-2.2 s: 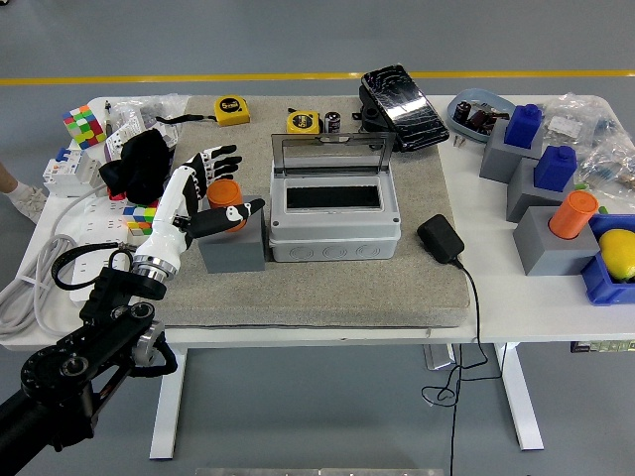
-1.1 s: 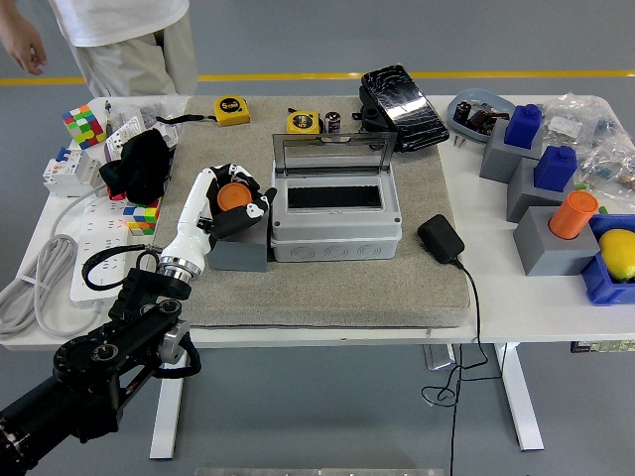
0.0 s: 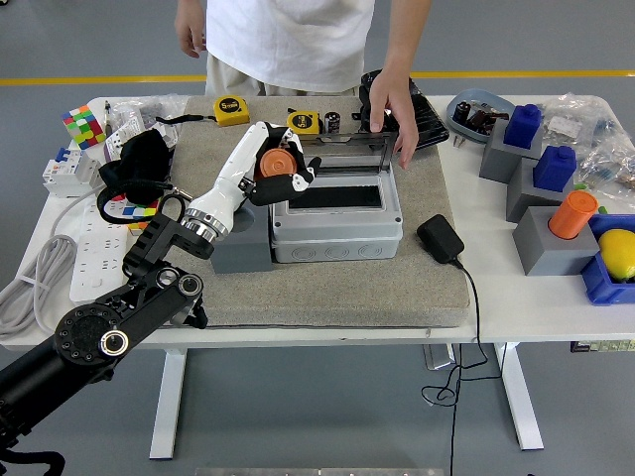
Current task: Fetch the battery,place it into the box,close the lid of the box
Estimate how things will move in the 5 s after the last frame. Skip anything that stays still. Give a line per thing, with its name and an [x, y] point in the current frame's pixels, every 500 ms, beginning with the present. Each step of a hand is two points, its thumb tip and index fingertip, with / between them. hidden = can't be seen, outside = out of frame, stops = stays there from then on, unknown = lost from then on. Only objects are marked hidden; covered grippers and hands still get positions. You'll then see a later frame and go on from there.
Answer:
orange cylindrical battery: [278, 172] [314, 177] [296, 177] [295, 173] [301, 168] [318, 180] [338, 202] [354, 205] [355, 205] [357, 206] [363, 207]
black and white robot hand: [319, 160]/[303, 168] [349, 184]/[347, 168] [331, 193]/[334, 169] [329, 194]/[331, 173] [333, 194]/[335, 177] [351, 196]/[355, 171] [369, 199]/[370, 157] [378, 190]/[372, 134] [366, 164]/[351, 106] [391, 198]/[368, 134] [411, 240]/[396, 181]
human hand on the left: [202, 48]/[196, 56] [213, 39]/[206, 47] [216, 42]/[210, 50] [217, 44]/[211, 52] [217, 45]/[211, 53] [217, 46]/[211, 54] [217, 46]/[212, 54] [219, 47]/[213, 55] outside outside outside
human hand on the right: [375, 130]/[396, 152] [368, 157]/[392, 173] [367, 159]/[391, 175] [367, 159]/[391, 175] [367, 159]/[391, 175] [366, 159]/[391, 175] [366, 159]/[391, 175] [354, 146]/[378, 162] [324, 116]/[346, 132] [248, 58]/[273, 71] [276, 79]/[302, 93]

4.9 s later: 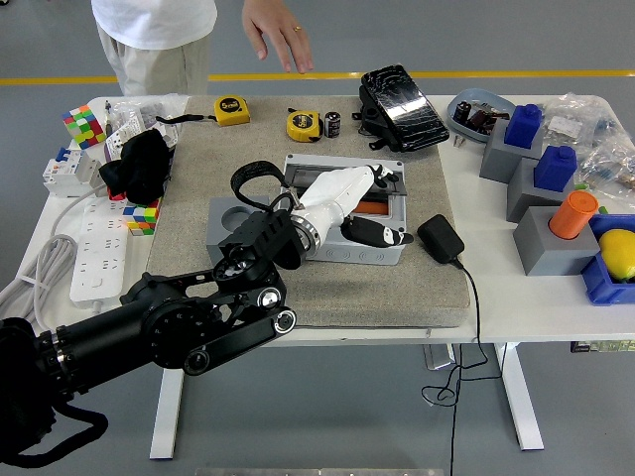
black and white robot hand: [412, 238]/[397, 178] [401, 212]/[381, 153] [334, 140]/[307, 88] [223, 102]/[194, 67] [155, 103]/[128, 77] [144, 112]/[117, 88] [152, 119]/[126, 96] [162, 126]/[137, 102] [162, 127]/[137, 103] [162, 128]/[138, 105] [166, 132]/[142, 109]
human hand on the right: [262, 58]/[288, 70] [334, 137]/[354, 149] [357, 135]/[369, 141] [328, 99]/[337, 106] outside outside outside outside outside outside outside

